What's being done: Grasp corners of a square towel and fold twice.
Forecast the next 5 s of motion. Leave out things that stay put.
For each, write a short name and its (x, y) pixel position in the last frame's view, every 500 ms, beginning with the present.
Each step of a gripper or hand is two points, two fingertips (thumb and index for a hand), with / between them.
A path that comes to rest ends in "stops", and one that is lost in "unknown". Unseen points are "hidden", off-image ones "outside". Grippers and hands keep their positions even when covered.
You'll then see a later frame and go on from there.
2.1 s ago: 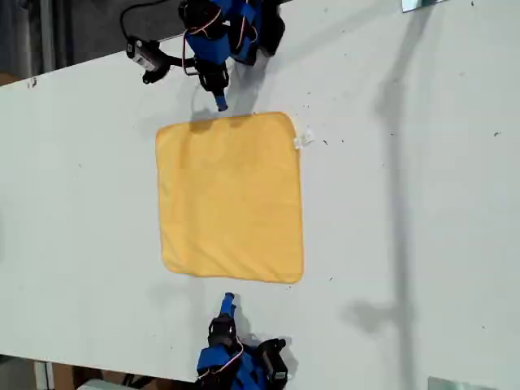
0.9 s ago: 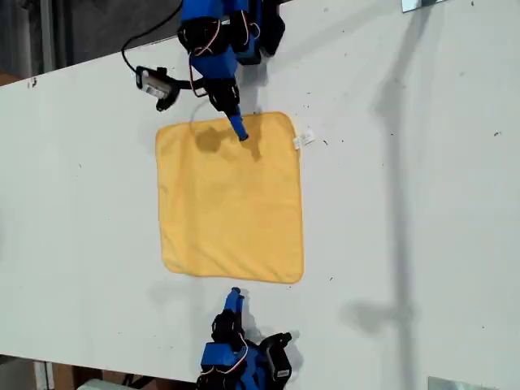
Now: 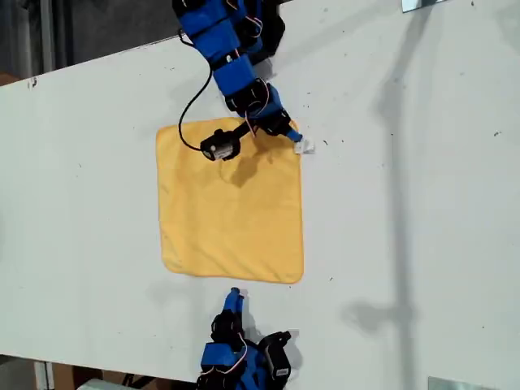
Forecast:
yellow towel: (231, 198) (230, 198) (230, 198) (230, 196) (229, 196) (219, 199) (198, 199) (172, 200) (169, 199) (175, 198) (180, 199)
left gripper: (299, 139)/(292, 130) (291, 144)/(290, 140) (291, 144)/(290, 140) (291, 144)/(290, 140) (285, 139)/(285, 135) (254, 133)/(256, 130) (191, 136)/(193, 133) (145, 136)/(148, 133) (146, 138)/(148, 135) (164, 139)/(166, 135) (186, 140)/(188, 135)
right gripper: (235, 288)/(241, 296) (244, 286)/(250, 293) (275, 270)/(279, 282) (291, 258)/(295, 268) (290, 260)/(293, 265) (260, 270)/(262, 274) (193, 272)/(196, 276) (142, 273)/(145, 278) (140, 268)/(143, 272) (156, 269)/(159, 273) (173, 267)/(176, 272)

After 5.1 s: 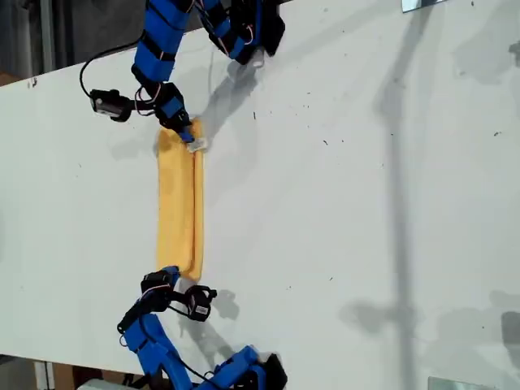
yellow towel: (180, 199) (180, 199) (180, 199) (180, 196) (180, 183) (180, 183) (177, 201) (179, 210) (181, 219) (175, 220) (176, 226)
left gripper: (189, 141)/(191, 135) (186, 138)/(187, 121) (189, 141)/(190, 119) (183, 145)/(184, 120) (179, 128)/(179, 122) (172, 136)/(172, 133) (160, 175)/(161, 172) (175, 207)/(177, 204) (183, 237)/(184, 233) (161, 239)/(163, 235) (159, 243)/(162, 233)
right gripper: (175, 267)/(178, 272) (175, 272)/(179, 284) (169, 280)/(176, 297) (162, 301)/(173, 315) (162, 301)/(172, 315) (163, 299)/(174, 313) (168, 298)/(178, 311) (176, 309)/(190, 320) (191, 308)/(207, 317) (200, 305)/(216, 314) (201, 304)/(217, 313)

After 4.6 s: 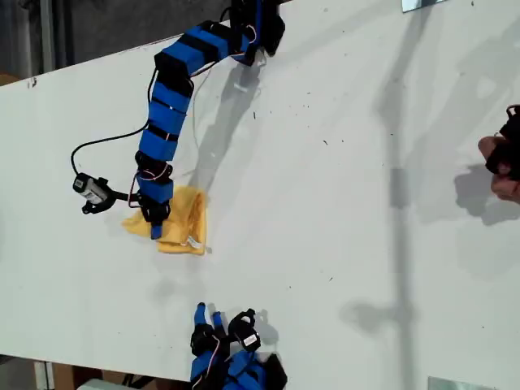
yellow towel: (174, 220) (176, 227) (177, 229) (177, 229) (179, 224) (209, 213) (279, 207) stops
left gripper: (155, 238)/(158, 234) (160, 244)/(162, 232) (148, 229)/(149, 216) (152, 225)/(153, 214) (179, 229)/(180, 223) (217, 213)/(217, 209) (281, 205)/(279, 202) (224, 190)/(225, 187) (195, 118)/(198, 116) (214, 110)/(217, 108) (216, 108)/(219, 106)
right gripper: (201, 304)/(217, 313) (201, 304)/(217, 313) (201, 304)/(217, 313) (201, 304)/(217, 313) (202, 304)/(217, 313) (202, 304)/(217, 313) (202, 304)/(217, 313) (203, 303)/(217, 312) (209, 301)/(219, 310) (221, 302)/(227, 308) (222, 303)/(227, 307)
hand on the right: (493, 184)/(482, 146) (494, 180)/(485, 138) outside outside (490, 171)/(474, 152) outside outside outside outside outside outside

